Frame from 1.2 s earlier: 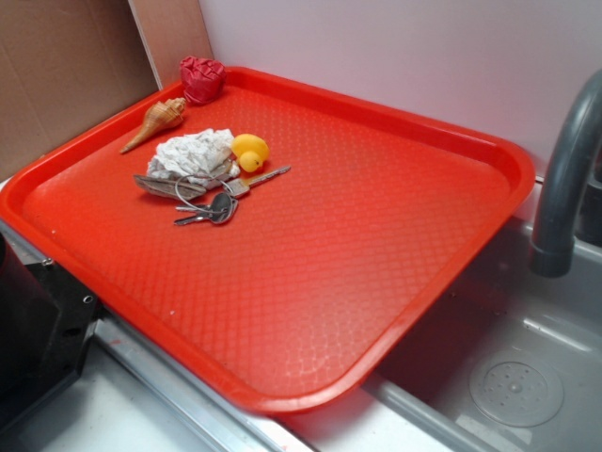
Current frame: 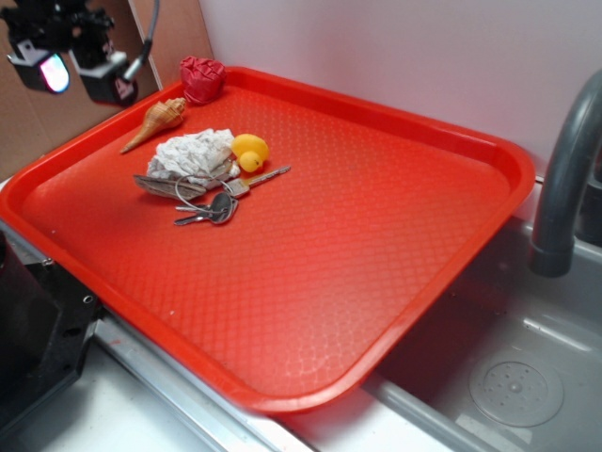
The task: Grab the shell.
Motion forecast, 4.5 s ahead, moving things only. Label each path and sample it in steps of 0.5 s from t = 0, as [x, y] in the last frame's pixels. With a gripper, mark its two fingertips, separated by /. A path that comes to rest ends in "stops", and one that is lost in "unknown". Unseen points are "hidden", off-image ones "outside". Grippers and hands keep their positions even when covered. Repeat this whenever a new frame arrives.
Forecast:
tan spiral seashell: [158, 121] [158, 121] [158, 121] [158, 121] [158, 121] [158, 120] [160, 116] [161, 115] [140, 109] [103, 92]
robot's right gripper: [71, 102]/[127, 112] [94, 92]/[143, 106] [95, 92]/[144, 107] [96, 91]/[144, 106] [134, 109]/[180, 124] [151, 114]/[197, 128] [161, 118]/[205, 134] [166, 111]/[210, 126] [166, 120]/[191, 129] [122, 65]/[148, 72]

